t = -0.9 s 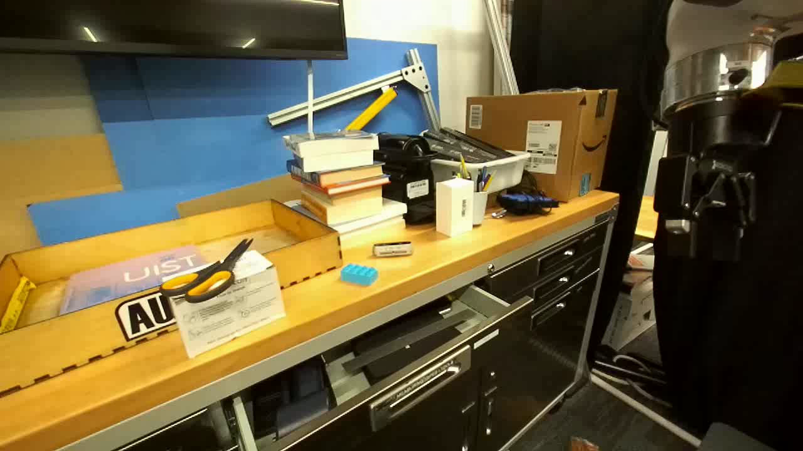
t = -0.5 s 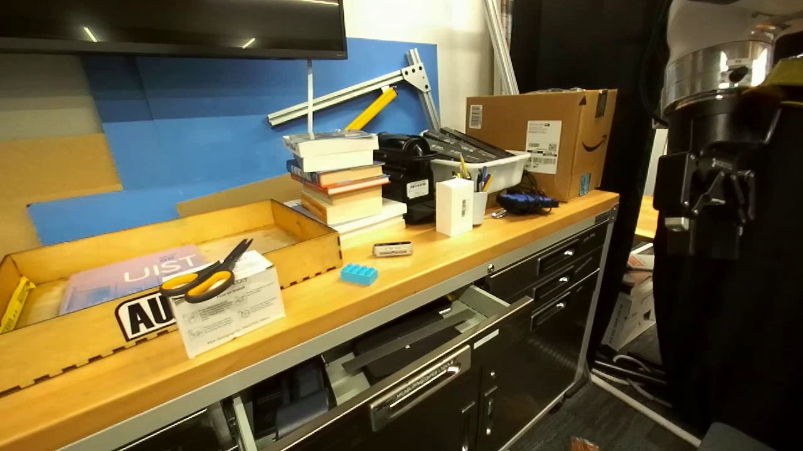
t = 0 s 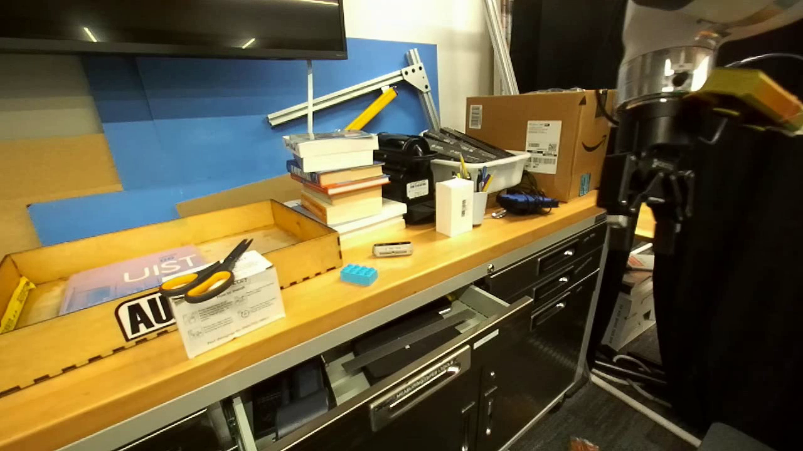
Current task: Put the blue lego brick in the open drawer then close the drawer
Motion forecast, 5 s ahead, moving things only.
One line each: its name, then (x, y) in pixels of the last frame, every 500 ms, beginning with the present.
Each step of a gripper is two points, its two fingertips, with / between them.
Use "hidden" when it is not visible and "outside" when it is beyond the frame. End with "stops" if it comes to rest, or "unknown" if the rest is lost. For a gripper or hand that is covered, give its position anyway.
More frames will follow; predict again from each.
blue lego brick: (359, 274) (359, 274) (359, 274) (361, 274) (367, 273) (394, 288) (424, 339) (398, 358) (394, 361) (391, 359) (384, 352)
gripper: (663, 253)/(623, 251) (492, 267)/(451, 271) (405, 264)/(363, 273) (392, 261)/(353, 274) (375, 271)/(353, 280) (403, 279)/(388, 286) (433, 343)/(417, 352) (401, 358)/(384, 366) (426, 346)/(387, 365) (489, 342)/(446, 371) (471, 394)/(431, 426)

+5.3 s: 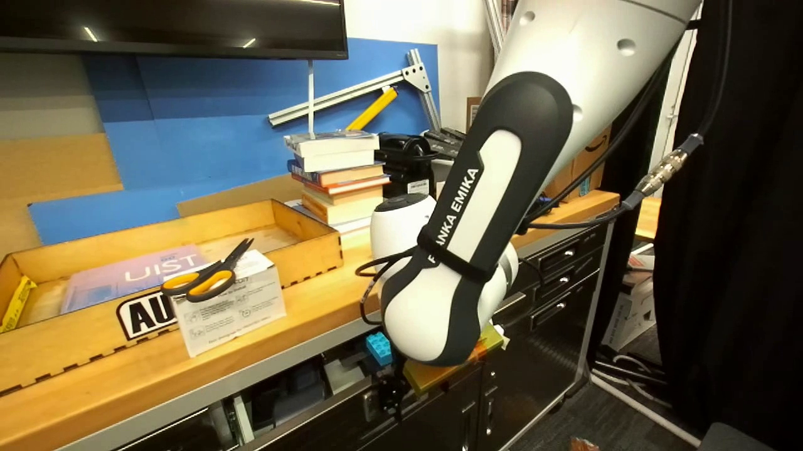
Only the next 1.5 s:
black drawer with silver handle: (376, 366) (361, 356) stops
gripper: (441, 390)/(398, 418) (402, 364)/(359, 383) (395, 360)/(352, 380) (435, 331)/(389, 354)

